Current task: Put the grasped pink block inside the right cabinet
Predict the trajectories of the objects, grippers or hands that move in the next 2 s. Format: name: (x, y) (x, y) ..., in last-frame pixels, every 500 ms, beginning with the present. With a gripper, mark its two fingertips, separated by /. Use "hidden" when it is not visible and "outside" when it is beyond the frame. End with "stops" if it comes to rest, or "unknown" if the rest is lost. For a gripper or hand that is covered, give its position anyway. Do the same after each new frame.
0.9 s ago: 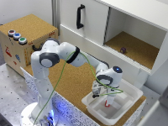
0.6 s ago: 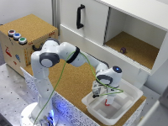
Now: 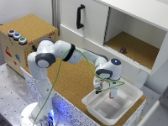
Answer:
pink block: (112, 95) (120, 80) (128, 67) (132, 60) (132, 56)
gripper: (113, 94)/(113, 91) (121, 78)/(119, 75) (130, 64)/(128, 62) (134, 59)/(131, 57) (134, 55)/(131, 52)

